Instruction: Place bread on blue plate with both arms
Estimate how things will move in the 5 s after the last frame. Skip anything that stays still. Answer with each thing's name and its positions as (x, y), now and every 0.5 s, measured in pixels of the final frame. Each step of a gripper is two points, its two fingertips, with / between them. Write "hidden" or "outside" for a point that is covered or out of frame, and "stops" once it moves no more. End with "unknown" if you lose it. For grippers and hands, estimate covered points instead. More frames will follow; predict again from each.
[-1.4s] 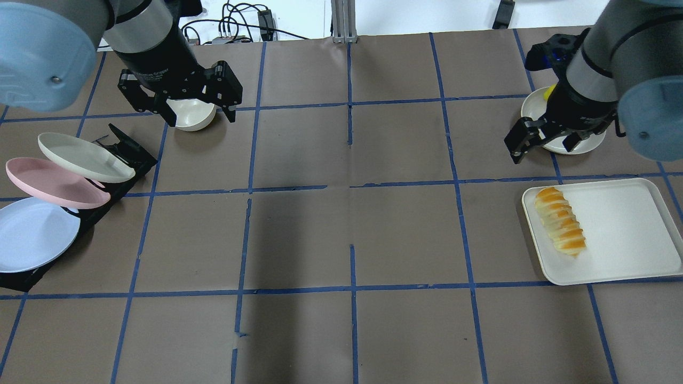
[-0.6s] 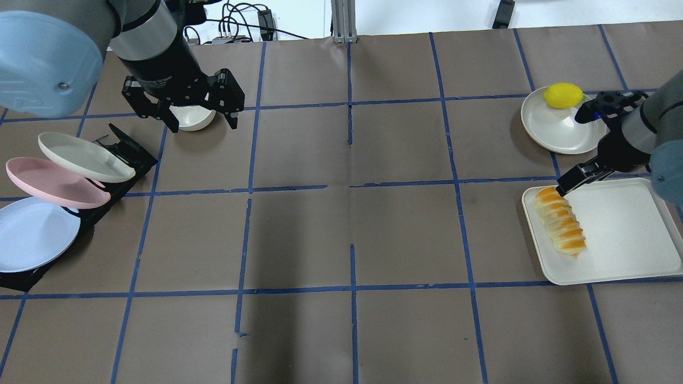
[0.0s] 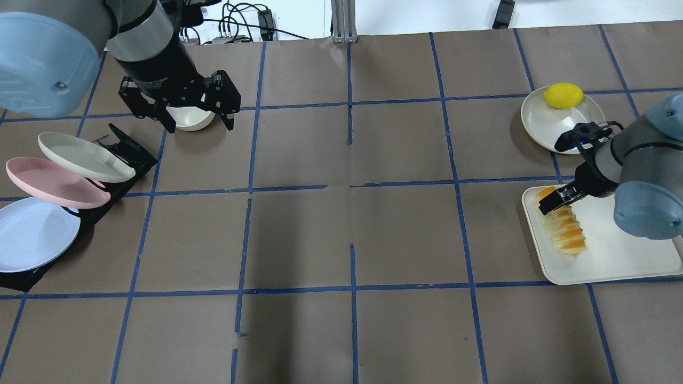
golden bread roll: (560, 220) (570, 219) (580, 218) (584, 210) (574, 179) (562, 155) (554, 147) (554, 139) (555, 131) (553, 129) (549, 130)
blue plate: (29, 235) (29, 235) (29, 235) (29, 235) (29, 235) (29, 236) (28, 238) (14, 240) (0, 247) (0, 218) (83, 187)
robot's left gripper: (176, 128)/(229, 125) (80, 128)/(128, 127) outside outside outside (4, 220)/(18, 219) (12, 223)/(15, 223) outside outside outside (41, 148)/(44, 149)
robot's right gripper: (543, 209)/(577, 196) (545, 217)/(576, 205) (559, 222)/(574, 218) (586, 204)/(591, 203) (583, 163)/(588, 162) (555, 145)/(560, 145) (550, 139)/(555, 139) (549, 128)/(554, 128) (550, 121)/(555, 121) (549, 119)/(553, 119) (545, 120)/(550, 120)

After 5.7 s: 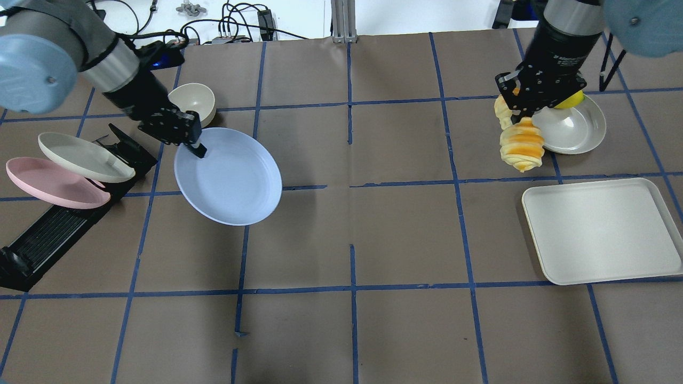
golden bread roll: (519, 134) (491, 139) (487, 141) (472, 143) (417, 150) (361, 156) (337, 174) (351, 177) (355, 173) (355, 168) (355, 165)
blue plate: (227, 176) (301, 190) (333, 189) (353, 186) (352, 186) (351, 186) (351, 186) (351, 183) stops
robot's left gripper: (199, 154)/(203, 154) (275, 175)/(279, 174) (312, 170)/(317, 169) (297, 156)/(320, 149) (240, 135)/(280, 130) (195, 127)/(242, 132) (191, 124)/(238, 129) (190, 122)/(238, 128) (186, 118)/(235, 122) (182, 125)/(232, 127) (183, 127)/(233, 128)
robot's right gripper: (516, 124)/(521, 124) (486, 130)/(491, 130) (483, 132)/(487, 132) (481, 134)/(486, 134) (436, 136)/(441, 136) (366, 140)/(370, 141) (337, 160)/(341, 160) (351, 165)/(356, 165) (350, 156)/(379, 155) (377, 143)/(418, 139) (449, 152)/(494, 145)

